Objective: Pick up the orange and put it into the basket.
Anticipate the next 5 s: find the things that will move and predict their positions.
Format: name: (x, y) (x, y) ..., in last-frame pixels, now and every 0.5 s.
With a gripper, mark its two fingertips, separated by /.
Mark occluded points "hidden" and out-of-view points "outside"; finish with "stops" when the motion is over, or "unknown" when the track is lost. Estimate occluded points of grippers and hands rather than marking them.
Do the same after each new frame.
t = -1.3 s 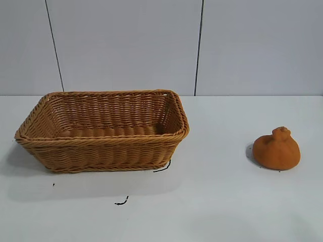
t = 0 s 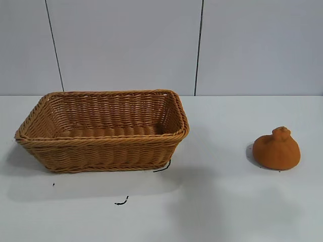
orange with knobby top: (276, 150) (276, 150) (276, 150) (276, 150) (282, 115) (289, 78) (257, 72) (194, 91) (131, 110) (128, 123) (131, 126)
black robot gripper: outside outside outside (265, 150)/(307, 153) (274, 115)/(309, 114) (283, 79)/(311, 73) (252, 74)/(275, 66) (190, 93)/(209, 84) (128, 111)/(143, 103) (110, 122)/(140, 113) (114, 77)/(151, 71)

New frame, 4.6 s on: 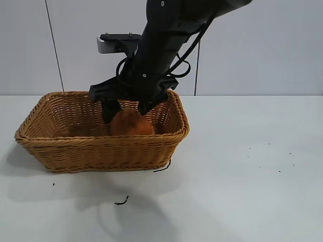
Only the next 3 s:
black robot gripper: (107, 124)/(142, 114) (120, 61)/(157, 56) (199, 59)/(236, 57) (256, 61)/(293, 61) (270, 64)/(307, 64) (303, 65)/(322, 65) outside

